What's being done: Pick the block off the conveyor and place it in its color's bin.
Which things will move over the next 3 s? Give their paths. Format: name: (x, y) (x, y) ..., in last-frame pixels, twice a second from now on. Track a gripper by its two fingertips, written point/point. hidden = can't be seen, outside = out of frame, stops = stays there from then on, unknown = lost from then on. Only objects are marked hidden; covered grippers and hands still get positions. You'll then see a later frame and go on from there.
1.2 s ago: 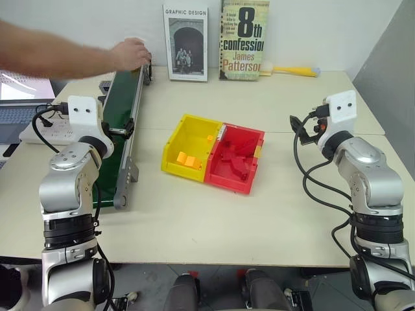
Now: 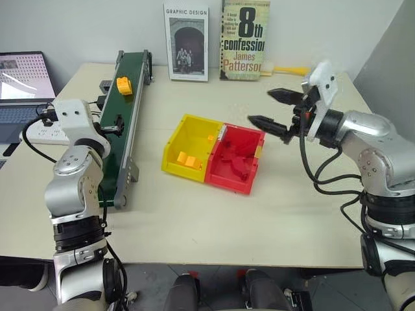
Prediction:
yellow toy block: (124, 86) (119, 102) (113, 118) (113, 127) (148, 130) (195, 142) (198, 146)
left gripper: (86, 121)/(120, 119) (92, 122)/(120, 121) (98, 125)/(119, 124) (105, 125)/(120, 124) (143, 125)/(157, 128) (186, 125)/(200, 136) (175, 119)/(194, 135)
right gripper: (248, 117)/(267, 92) (236, 130)/(251, 102) (233, 136)/(246, 107) (233, 138)/(245, 108) (240, 141)/(252, 110) (249, 148)/(263, 116) (254, 148)/(269, 118)

